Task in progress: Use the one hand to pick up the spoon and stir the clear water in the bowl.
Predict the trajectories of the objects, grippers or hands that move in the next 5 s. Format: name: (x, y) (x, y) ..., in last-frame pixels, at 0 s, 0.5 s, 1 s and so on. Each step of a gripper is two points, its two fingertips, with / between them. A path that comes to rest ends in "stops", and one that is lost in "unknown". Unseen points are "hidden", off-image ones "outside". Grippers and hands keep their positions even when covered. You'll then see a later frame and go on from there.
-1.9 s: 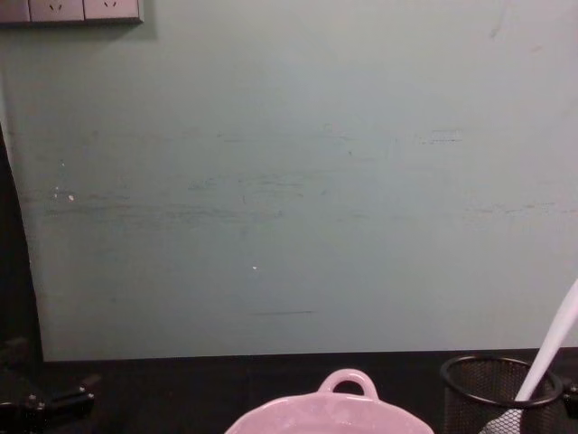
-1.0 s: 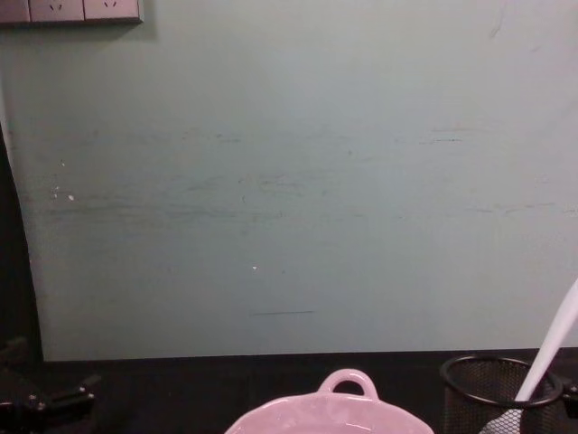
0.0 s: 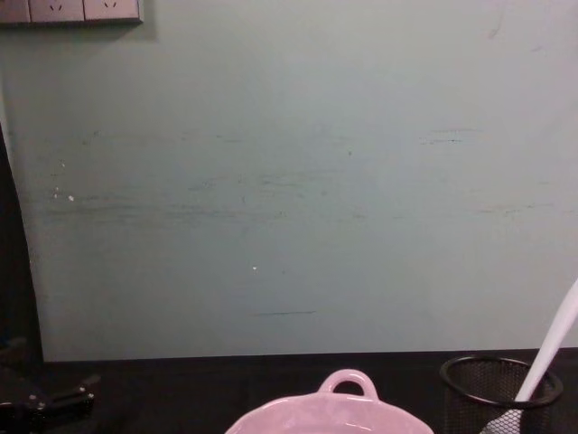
white silicone spatula: (535, 378) (535, 378) (535, 378) (535, 378) (536, 371) (537, 365) (529, 314) (507, 246) (504, 231) (496, 231) (454, 227)
robot's right gripper: outside outside (553, 255)/outside (552, 264)/outside (565, 272)/outside (569, 256)/(573, 260) (537, 187)/(543, 188) (503, 110)/(509, 110) (501, 105)/(507, 105) (501, 106)/(507, 106) (461, 99)/(467, 99)

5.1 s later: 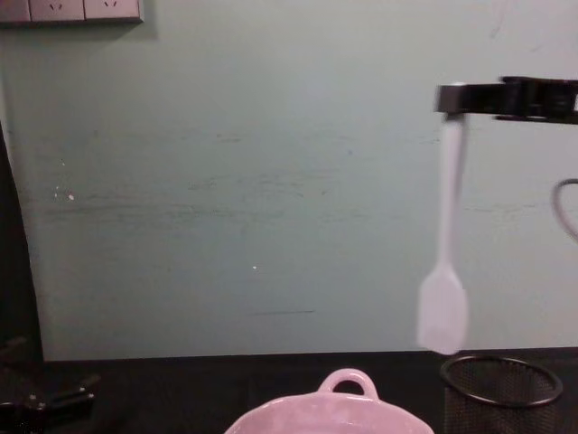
white silicone spatula: (446, 226) (338, 305) (307, 370) (279, 359) (330, 355) (345, 369) (305, 381) (301, 365) (314, 370) (330, 380) (292, 380)
robot's right gripper: (437, 99)/(444, 99) (324, 177)/(330, 176) (288, 243)/(295, 241) (266, 235)/(272, 233) (323, 231)/(329, 230) (332, 248)/(338, 247) (277, 255)/(283, 253) (275, 244)/(281, 243) (330, 232)/(336, 231) (327, 250)/(333, 248) (264, 254)/(270, 252)

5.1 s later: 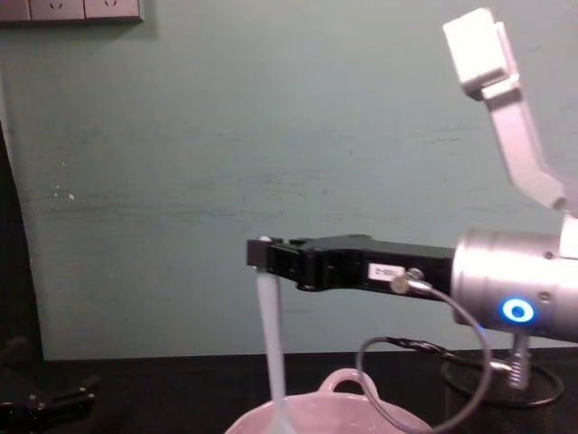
white silicone spatula: (277, 379) (291, 364) (345, 354) (346, 376) (289, 380) (294, 356) (336, 352) (325, 361) (290, 367) (299, 357) (342, 351)
robot's right gripper: (254, 250)/(260, 249) (275, 245)/(281, 243) (326, 233)/(331, 231) (322, 251)/(328, 250) (262, 252)/(268, 250) (271, 234)/(277, 233) (321, 229)/(327, 228) (320, 238)/(326, 236) (256, 241)/(263, 239) (275, 231)/(281, 230) (328, 227)/(334, 225)

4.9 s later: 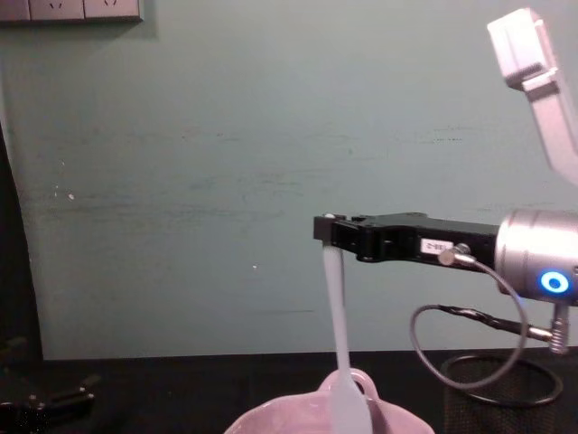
white silicone spatula: (342, 348) (341, 365) (283, 375) (279, 370) (332, 360) (356, 363) (313, 380) (272, 374) (330, 355) (384, 308) (438, 255)
robot's right gripper: (320, 226)/(326, 224) (324, 238)/(330, 237) (256, 250)/(263, 248) (251, 248)/(257, 246) (316, 238)/(322, 236) (337, 239)/(343, 237) (279, 258)/(285, 255) (228, 249)/(234, 247) (302, 238)/(308, 236) (338, 164)/(344, 162) (425, 59)/(432, 58)

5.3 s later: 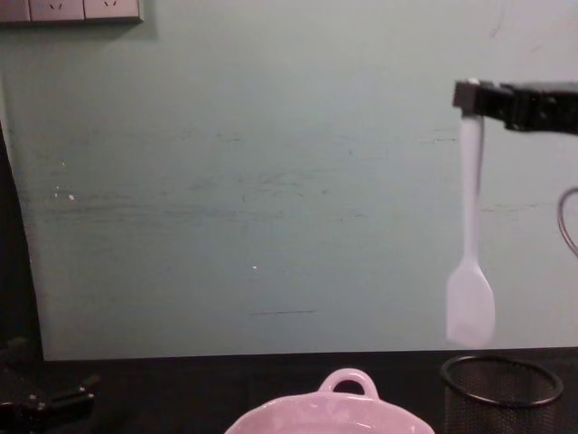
white silicone spatula: (471, 222) (486, 288) (499, 341) (504, 357) (508, 364) (511, 367) (520, 369) (531, 374) stops
robot's right gripper: (463, 98)/(469, 97) (488, 164)/(494, 164) (509, 218)/(515, 219) (522, 235)/(527, 238) (525, 245)/(530, 248) (527, 250)/(533, 252) (517, 246)/(544, 258) (538, 259)/outside outside outside (576, 346)/outside

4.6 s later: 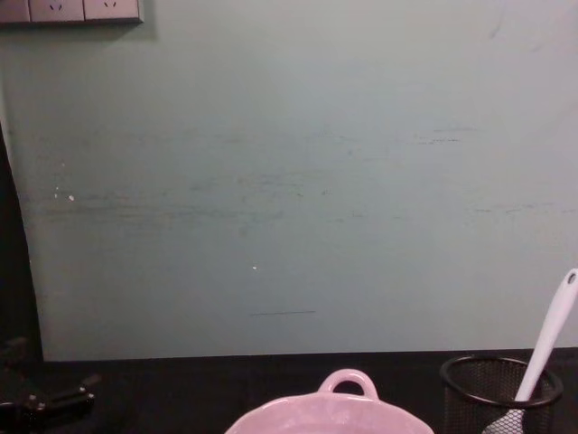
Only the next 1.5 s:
robot's right gripper: outside (565, 363)/outside (554, 390)/outside (554, 389)/outside

